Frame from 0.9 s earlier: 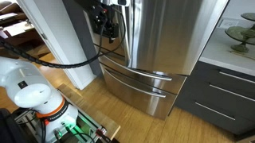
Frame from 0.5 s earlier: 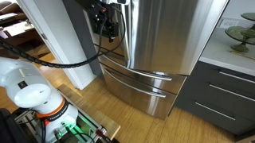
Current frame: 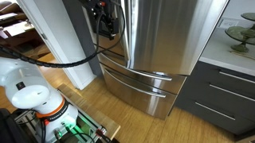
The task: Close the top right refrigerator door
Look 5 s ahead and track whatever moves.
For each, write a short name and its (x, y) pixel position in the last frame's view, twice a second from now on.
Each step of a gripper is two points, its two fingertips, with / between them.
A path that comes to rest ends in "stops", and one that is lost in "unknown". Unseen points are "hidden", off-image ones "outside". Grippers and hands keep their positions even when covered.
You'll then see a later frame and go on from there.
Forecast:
gripper: (111, 40)/(101, 31) (116, 36)/(106, 26) (140, 27)/(131, 14) (141, 25)/(136, 10) (139, 24)/(135, 9) (141, 21)/(137, 4) (144, 17)/(139, 1) (146, 14)/outside (142, 23)/(139, 10) (130, 20)/(126, 8) outside

